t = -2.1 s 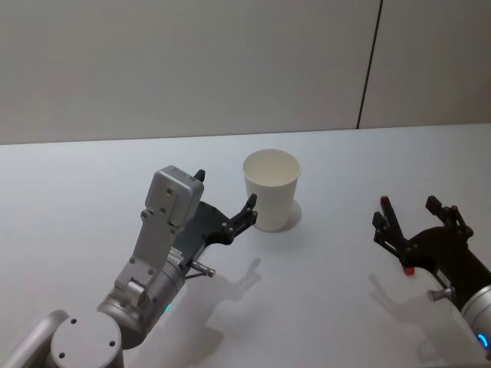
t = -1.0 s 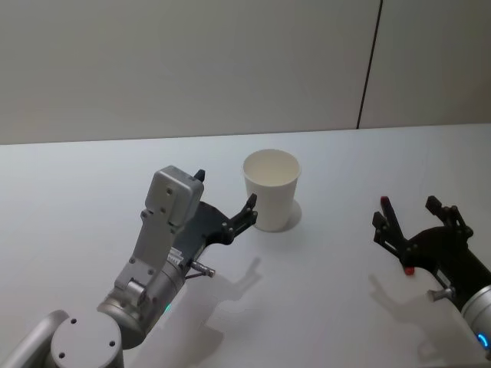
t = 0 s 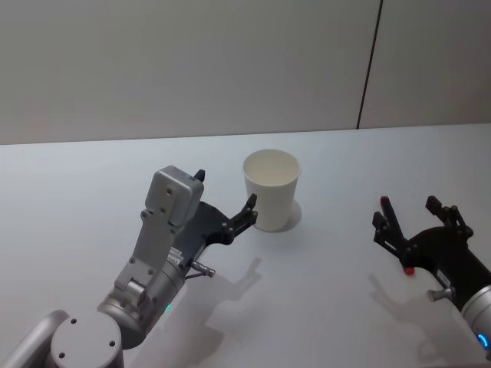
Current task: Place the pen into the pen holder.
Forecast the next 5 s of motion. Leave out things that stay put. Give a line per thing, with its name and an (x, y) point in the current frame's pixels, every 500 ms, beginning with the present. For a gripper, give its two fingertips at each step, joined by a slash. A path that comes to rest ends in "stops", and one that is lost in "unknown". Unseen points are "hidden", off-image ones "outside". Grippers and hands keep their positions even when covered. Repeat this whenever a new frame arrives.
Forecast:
black marker with red ends: (397, 235) (397, 235) (397, 235) (397, 235) (397, 235) (396, 236) (395, 236) (394, 236) (391, 234) (378, 208) (359, 167)
robot's right gripper: (377, 219)/(428, 203) (376, 218)/(428, 202) (379, 208)/(430, 195) (383, 201)/(435, 196) (379, 212)/(429, 213) (367, 223)/(414, 226) (366, 230)/(404, 233) (384, 238)/(398, 240) (387, 240)/(397, 241) (380, 212)/(390, 212) (358, 175)/(368, 173)

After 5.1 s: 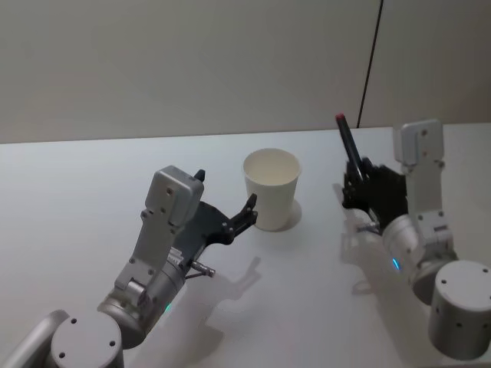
black marker with red ends: (355, 159) (305, 127) (280, 120) (262, 121) (270, 154) (275, 174) stops
robot's right gripper: (351, 167)/(361, 164) (304, 138)/(313, 133) (266, 125)/(275, 118) (259, 126)/(267, 119) (253, 129)/(267, 119) (244, 136)/(276, 112) (241, 139)/(282, 109) (252, 127)/(297, 97) (288, 132)/(339, 107) (324, 155)/(380, 137) (342, 168)/(401, 153)

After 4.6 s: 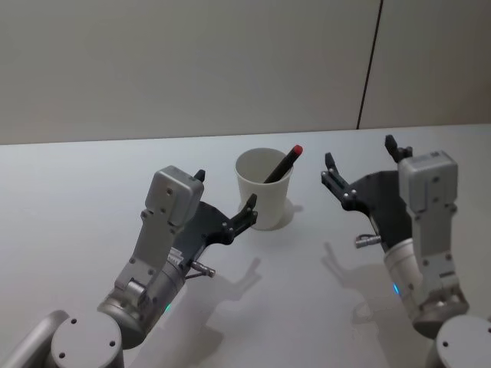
robot's left gripper: (202, 177)/(250, 201) (201, 177)/(250, 201) (185, 179)/(235, 202) (162, 190)/(210, 212) (155, 202)/(201, 224) (151, 220)/(195, 236) (144, 226)/(189, 238) (141, 230)/(185, 241) (147, 235)/(179, 242) (154, 239)/(167, 241) (157, 240)/(166, 241)
robot's right gripper: (329, 159)/(386, 142) (344, 170)/(403, 154) (348, 173)/(408, 158) stops

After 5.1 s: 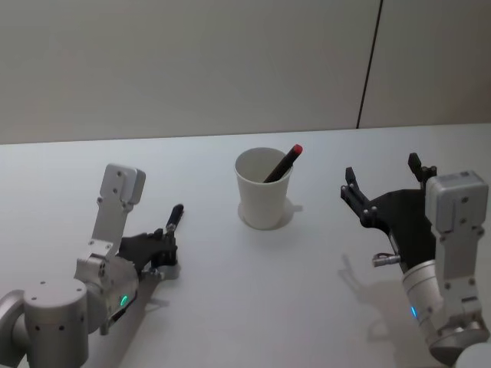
black pen with clear barrel: (165, 239) (171, 199) (176, 160) (187, 129) (211, 126) (232, 151) (242, 165) (245, 171) (248, 176) stops
robot's left gripper: (160, 238)/(167, 239) (167, 203)/(174, 205) (168, 162)/(176, 163) (181, 132)/(188, 134) (204, 133)/(211, 137) (228, 158)/(234, 165) (236, 174)/(242, 181) (239, 179)/(244, 187) stops
robot's right gripper: (350, 174)/(409, 160) (350, 174)/(409, 160) (350, 174)/(409, 160) (350, 174)/(409, 160) (350, 174)/(409, 160) (350, 174)/(409, 160) (343, 176)/(402, 159) (316, 181)/(373, 159) (284, 188)/(338, 157) (264, 191)/(315, 153) (264, 180)/(312, 146)

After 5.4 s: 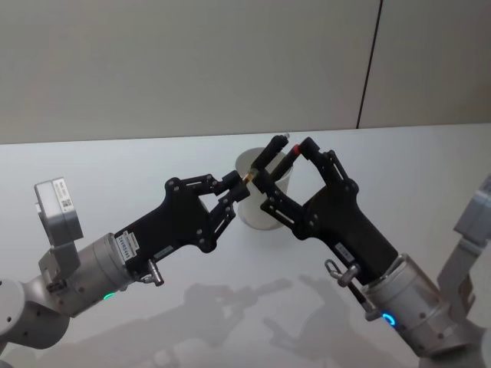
black pen with clear barrel: (248, 177) (247, 178) (247, 178) (246, 179) (249, 177) (253, 174) (254, 173) (258, 165) (263, 146) (268, 137) (272, 131)
robot's left gripper: (239, 181)/(244, 189) (239, 181)/(244, 189) (239, 181)/(244, 189) (239, 181)/(245, 189) (239, 181)/(244, 189) (237, 170)/(253, 197) (229, 160)/(260, 209) stops
robot's right gripper: (258, 175)/(303, 144) (242, 175)/(283, 147) (240, 167)/(264, 150) (251, 162)/(258, 157) (255, 160)/(261, 156) (258, 157)/(265, 153) (259, 157)/(266, 153) (261, 152)/(268, 147) (263, 132)/(271, 127) (262, 121)/(270, 116) (269, 119)/(276, 114)

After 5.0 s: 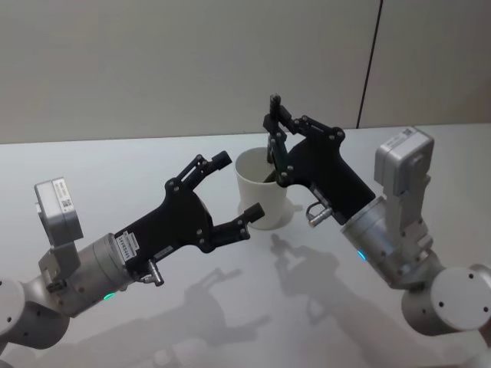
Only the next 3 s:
black marker with red ends: (275, 176) (275, 176) (275, 176) (274, 170) (273, 165) stops
black pen with clear barrel: (272, 131) (283, 133) (288, 132) (279, 154) (272, 173) stops
robot's right gripper: (269, 119)/(276, 114) (279, 120)/(287, 115) (284, 119)/(291, 114) (271, 123)/(294, 108) (261, 130)/(305, 102) stops

